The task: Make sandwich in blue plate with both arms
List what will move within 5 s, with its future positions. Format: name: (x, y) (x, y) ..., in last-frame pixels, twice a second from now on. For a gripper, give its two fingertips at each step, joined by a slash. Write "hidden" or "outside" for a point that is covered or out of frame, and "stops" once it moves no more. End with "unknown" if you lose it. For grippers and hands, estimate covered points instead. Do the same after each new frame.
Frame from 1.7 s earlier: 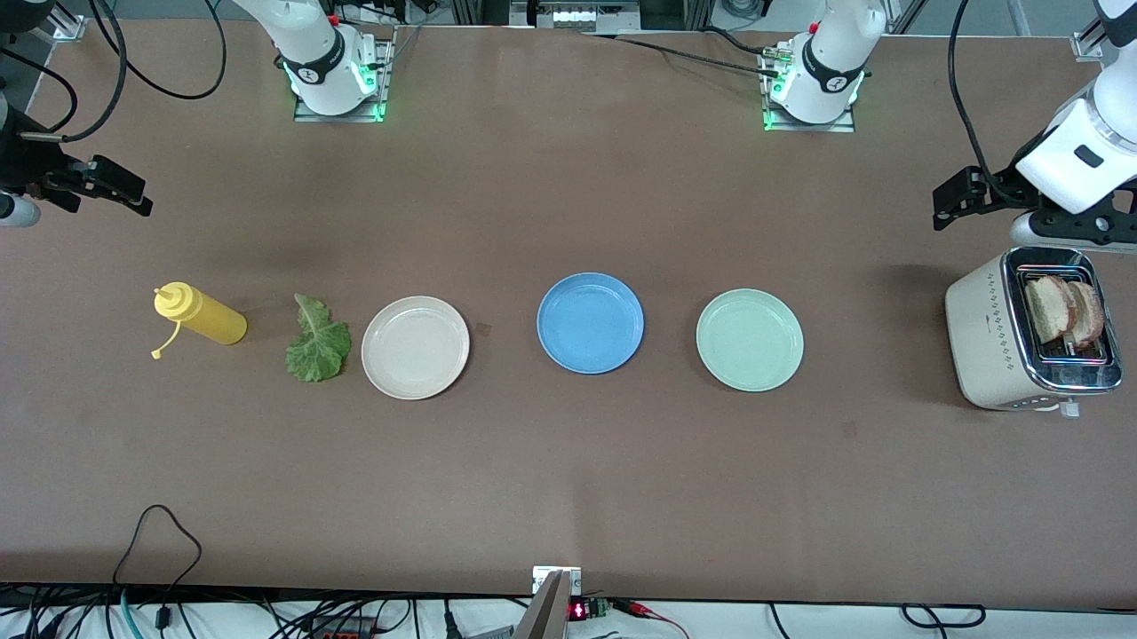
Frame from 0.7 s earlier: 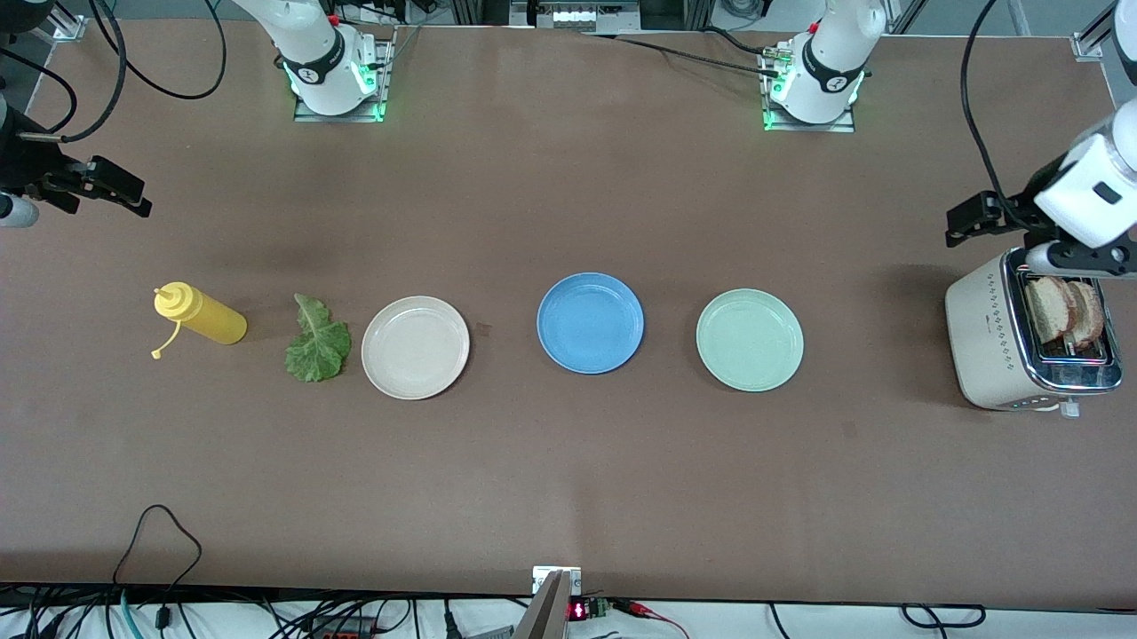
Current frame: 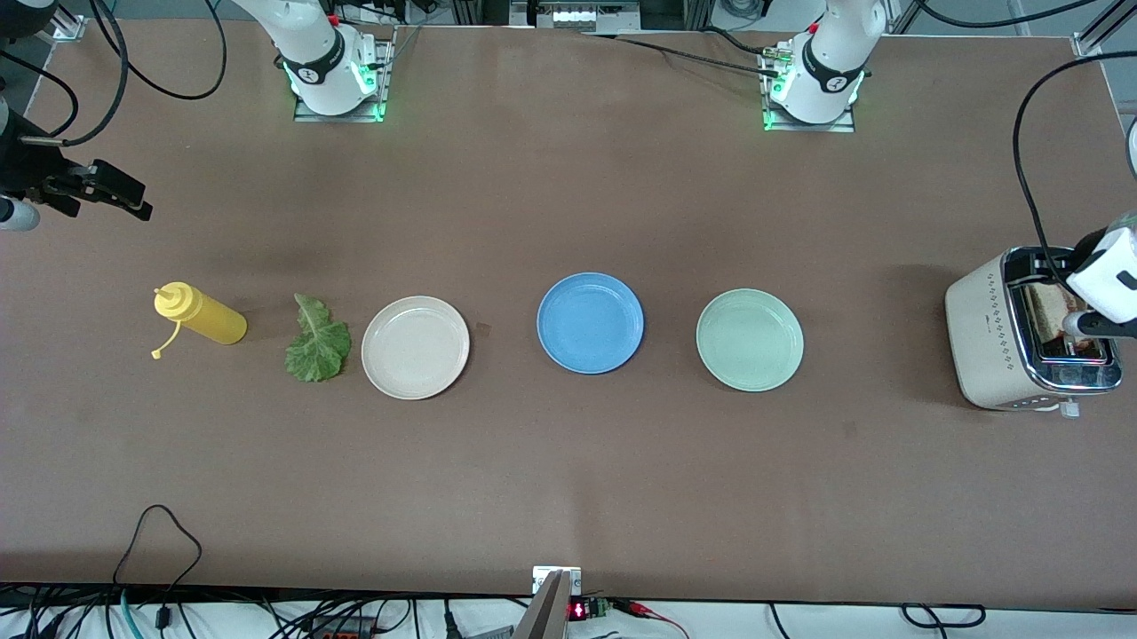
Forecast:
slice of bread: (1045, 311) (1045, 311) (1045, 311) (1045, 314) (947, 316) (796, 316) (658, 318) (595, 322) stops
robot's left gripper: (1011, 282)/(1078, 283) (1044, 299)/(1096, 301) (1040, 299)/(1064, 300) (1054, 310)/(1060, 311) (989, 298)/(995, 300) (769, 279)/(773, 282) (647, 304)/(648, 306) (616, 317)/(617, 319) (597, 310)/(604, 318) (658, 312)/(681, 345) (749, 303)/(787, 338)
robot's right gripper: (79, 212)/(145, 215) (81, 214)/(147, 217) (81, 214)/(147, 217) (81, 214)/(147, 217) (82, 214)/(148, 217) (82, 214)/(148, 217) (82, 214)/(149, 217) (90, 218)/(155, 222) (153, 252)/(212, 252) (241, 324)/(293, 322) (279, 342)/(325, 340)

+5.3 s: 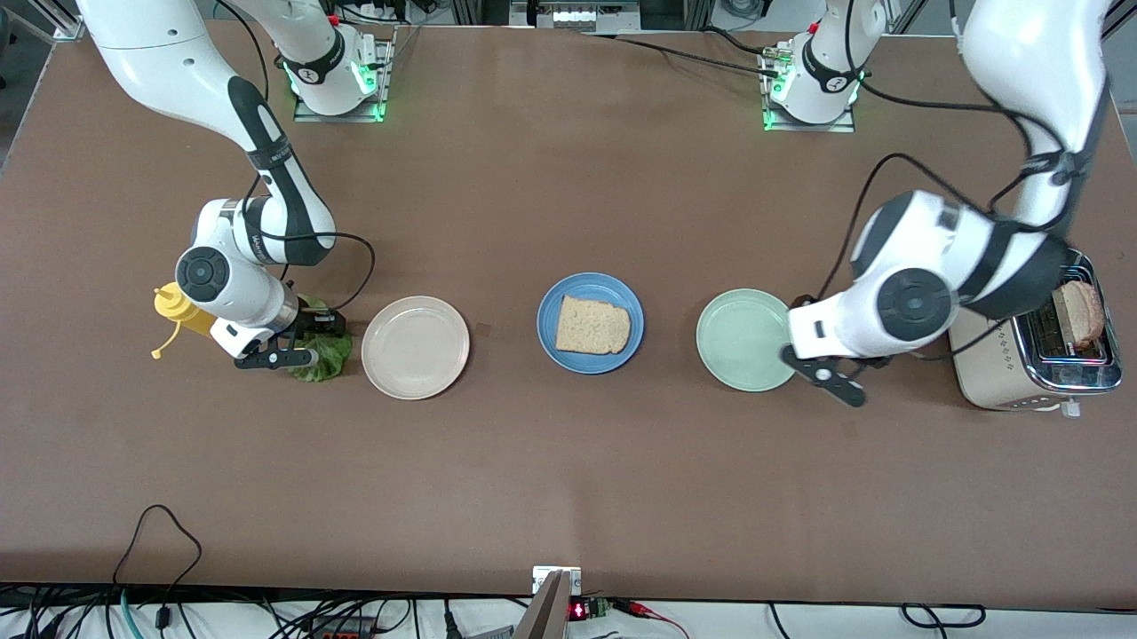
green lettuce leaf: (320, 344) (325, 351) (383, 353) (511, 321) (576, 311) (593, 317) stops
robot's left gripper: (801, 319)/(848, 350) (894, 286)/(961, 313) (936, 280)/(1008, 297) (943, 229)/(1015, 244) (951, 234)/(1026, 248) (952, 234)/(1026, 248) (952, 234)/(1026, 248) (952, 235)/(1026, 248) (952, 236)/(1026, 249) (1010, 269)/(1079, 271) (1054, 306)/(1123, 315)
robot's right gripper: (297, 336)/(336, 334) (313, 339)/(321, 339) (348, 333)/(353, 330) (496, 288)/(499, 284) (558, 316)/(559, 311) (574, 317)/(574, 313) (585, 320)/(586, 316) (593, 335)/(594, 311) (569, 360)/(580, 314) (380, 393)/(423, 352) (211, 336)/(267, 307)

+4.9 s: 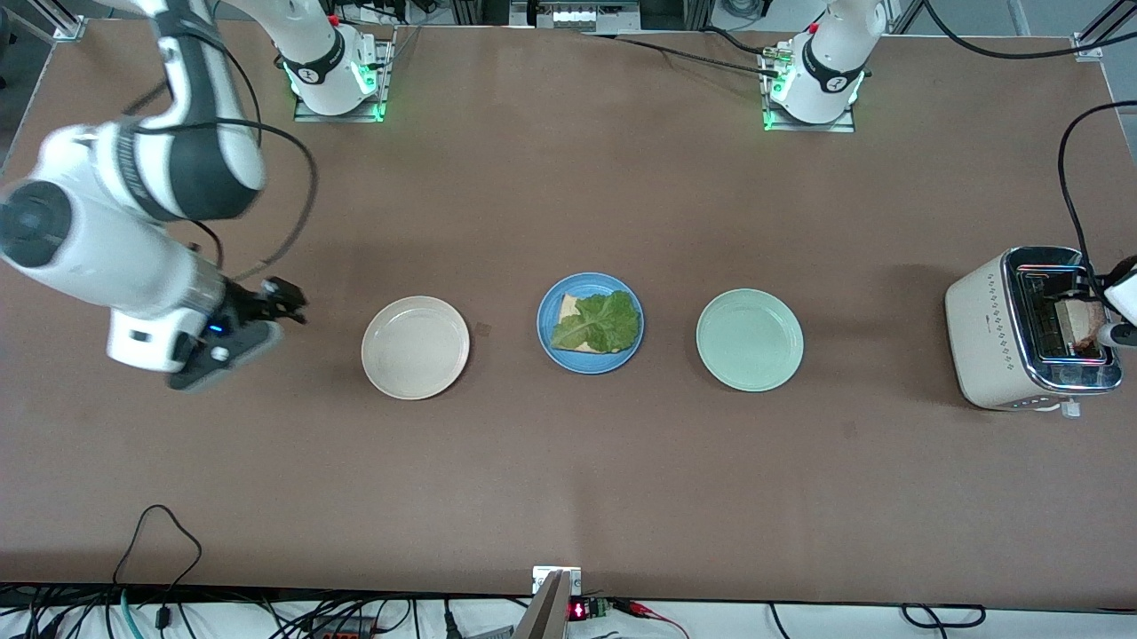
slice of bread: (1075, 314) (1075, 314) (1075, 314) (1072, 314) (1057, 307) (1053, 307) (1045, 306) (1038, 300) (1022, 296) (1011, 292) (1009, 291)
yellow mustard squeeze bottle: (201, 314) (201, 314) (201, 314) (201, 314) (201, 314) (201, 314) (201, 315) (201, 317) (177, 325) (219, 345) (369, 345)
robot's left gripper: (1050, 299)/(1119, 307) (1058, 308)/(1115, 318) (1082, 307)/(1092, 309) (1085, 303)/(1093, 304) (1074, 290)/(1083, 292) (1071, 291)/(1080, 293) (1064, 289)/(1073, 292) (1060, 286)/(1069, 288) (1037, 283)/(1046, 286) (1027, 275)/(1035, 277) (1026, 273)/(1035, 275)
robot's right gripper: (240, 351)/(295, 319) (126, 299)/(180, 269) (72, 291)/(116, 249) (114, 306)/(140, 259) (157, 316)/(175, 268) (179, 326)/(195, 279) (189, 335)/(205, 288) (207, 340)/(221, 300) (201, 340)/(209, 318) (232, 366)/(237, 341) (369, 366)/(374, 342)

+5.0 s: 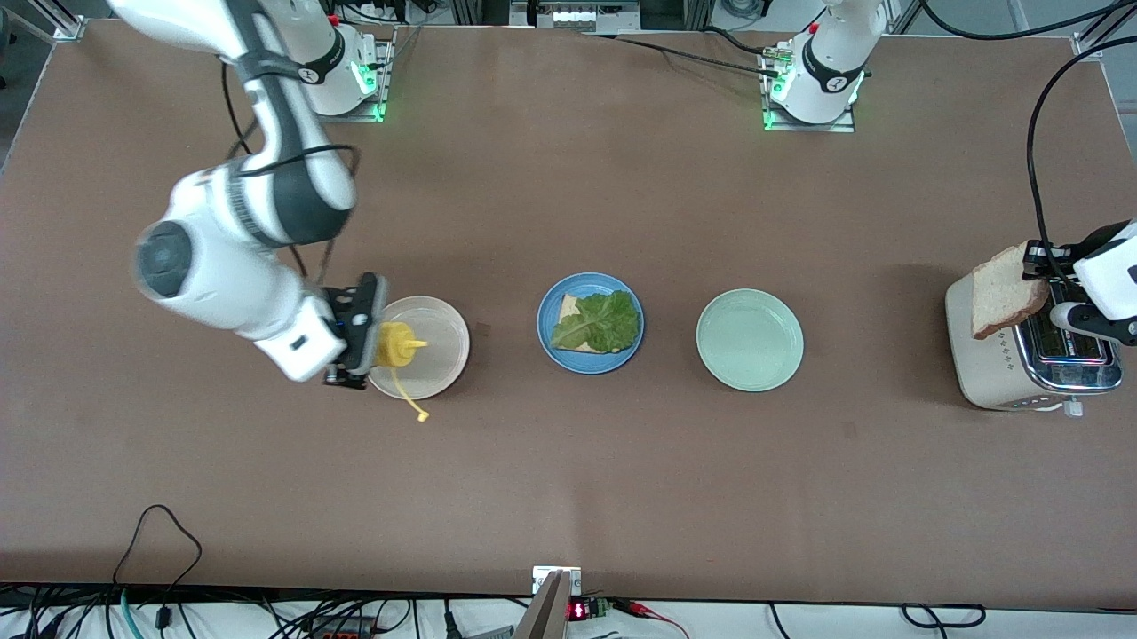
slice of bread: (1009, 291) (1009, 291) (1008, 290) (1005, 283) (1002, 280) (990, 275) (923, 255) (785, 247) (656, 282) (614, 309) (605, 310)
yellow mustard squeeze bottle: (384, 344) (432, 341) (479, 339) (513, 320) (489, 318) (383, 332) (277, 349) (183, 347) (176, 321) (196, 312) (207, 317)
robot's left gripper: (1026, 273)/(1034, 275) (1025, 272)/(1034, 274) (1025, 272)/(1034, 274) (1021, 267)/(1030, 270) (1020, 263)/(1029, 266) (1015, 262)/(1023, 265) (957, 243)/(964, 245) (793, 237)/(796, 240) (675, 276)/(678, 278) (639, 306)/(641, 308) (629, 305)/(630, 307)
robot's right gripper: (377, 365)/(382, 342) (454, 360)/(455, 340) (492, 359)/(491, 340) (523, 340)/(521, 322) (509, 337)/(508, 319) (421, 348)/(425, 325) (274, 374)/(279, 348) (208, 370)/(215, 347) (206, 336)/(215, 316) (209, 334)/(219, 315) (220, 335)/(231, 317)

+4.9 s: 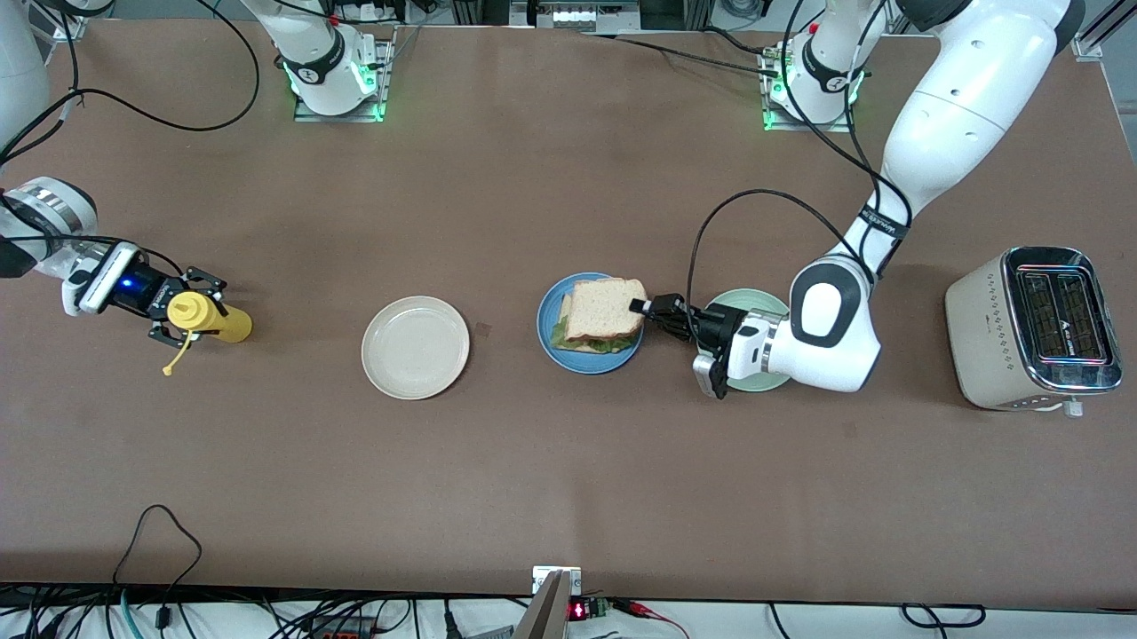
robot's left gripper: (630, 305)/(631, 307) (627, 313)/(628, 315) (632, 312)/(638, 331) (688, 309)/(699, 348) (750, 290)/(773, 329) (860, 269)/(908, 312) (919, 240)/(981, 277) (925, 241)/(997, 255) (921, 219)/(993, 233) stops
robot's right gripper: (223, 336)/(233, 318) (213, 338)/(230, 312) (187, 335)/(214, 293) (170, 307)/(194, 266) (110, 295)/(132, 247) (90, 297)/(124, 249) (142, 307)/(197, 285) (73, 266)/(138, 263) (59, 227)/(125, 232) (58, 212)/(124, 216) (55, 209)/(122, 213)

